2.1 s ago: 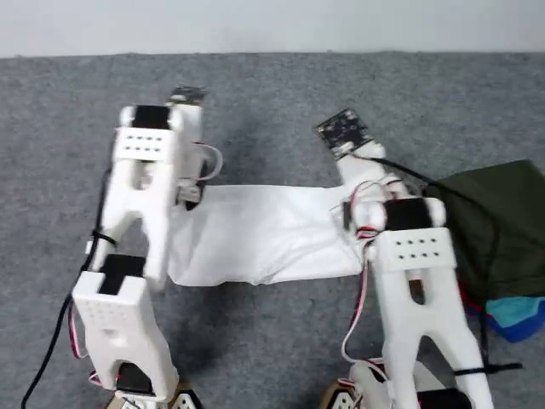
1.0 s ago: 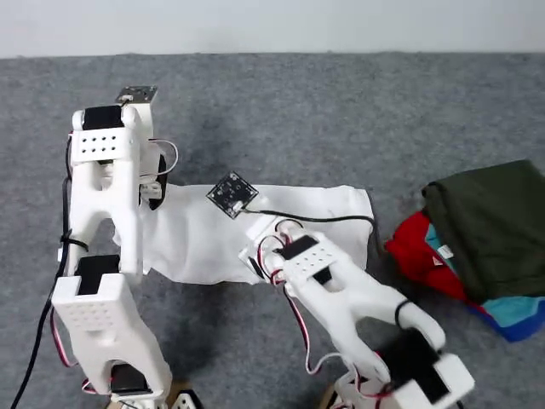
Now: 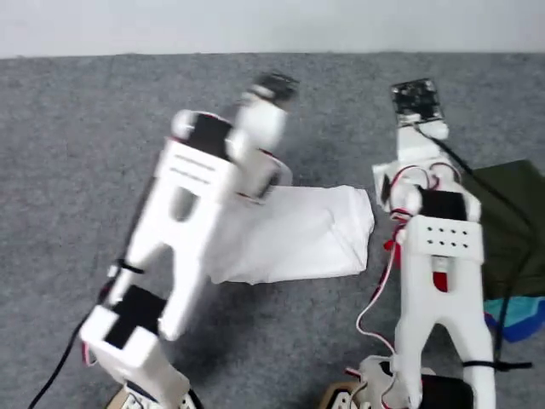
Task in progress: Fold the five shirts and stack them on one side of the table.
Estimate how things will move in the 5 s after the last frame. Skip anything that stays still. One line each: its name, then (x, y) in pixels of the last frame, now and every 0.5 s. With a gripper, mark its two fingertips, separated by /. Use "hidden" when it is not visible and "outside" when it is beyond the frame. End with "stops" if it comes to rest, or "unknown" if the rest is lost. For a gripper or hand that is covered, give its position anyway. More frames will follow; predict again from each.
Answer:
white shirt: (285, 227) (305, 220) (316, 226) (316, 230) (312, 231) stops
left gripper: (253, 198)/(247, 198) (350, 209)/(345, 210) (365, 224)/(359, 224) (356, 194)/(335, 193) (321, 195)/(292, 188) (280, 206)/(248, 194) (265, 196)/(229, 185) (276, 147)/(236, 151) (277, 145)/(235, 149) (274, 149)/(235, 152) (270, 154)/(236, 156)
right gripper: (385, 216)/(416, 213) (465, 233)/(496, 239) (463, 233)/(494, 239) (431, 228)/(464, 231) (392, 230)/(425, 228) (353, 235)/(385, 228) (338, 235)/(366, 227) (346, 229)/(357, 226) (351, 224)/(361, 222) (348, 225)/(360, 222) (343, 227)/(357, 224)

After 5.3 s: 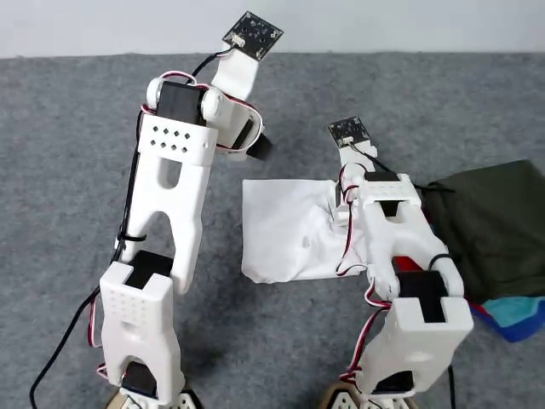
white shirt: (309, 230) (354, 183) (456, 181) (487, 205) (505, 222) (507, 229) (503, 230) stops
left gripper: (268, 158)/(236, 158) (273, 160)/(239, 160) (278, 162)/(241, 162) (278, 162)/(241, 162) (278, 162)/(241, 162) (276, 173)/(242, 169) (275, 176)/(242, 171) (275, 177)/(242, 172) (275, 177)/(242, 172) (274, 181)/(240, 176) (254, 255)/(223, 239)
right gripper: (340, 228)/(355, 225) (386, 187)/(394, 186) (507, 187)/(513, 192) outside outside outside outside (518, 228)/(541, 251) (484, 247)/(510, 269) (459, 272)/(484, 290) (328, 277)/(353, 263)

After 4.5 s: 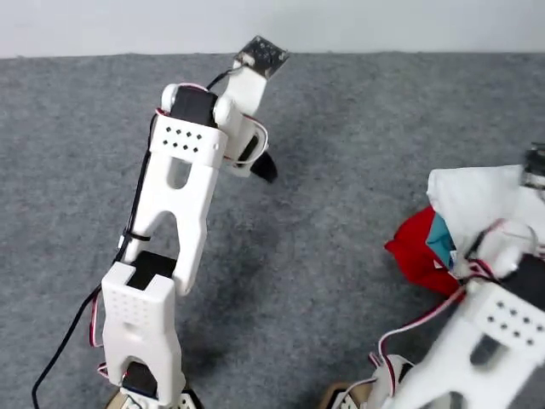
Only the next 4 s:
left gripper: (274, 181)/(240, 176) (254, 255)/(223, 239) (235, 314)/(198, 291) (225, 350)/(184, 323) (227, 351)/(187, 325) stops
right gripper: (459, 272)/(484, 290) (328, 277)/(353, 263) (318, 288)/(344, 281) (313, 295)/(338, 292) stops

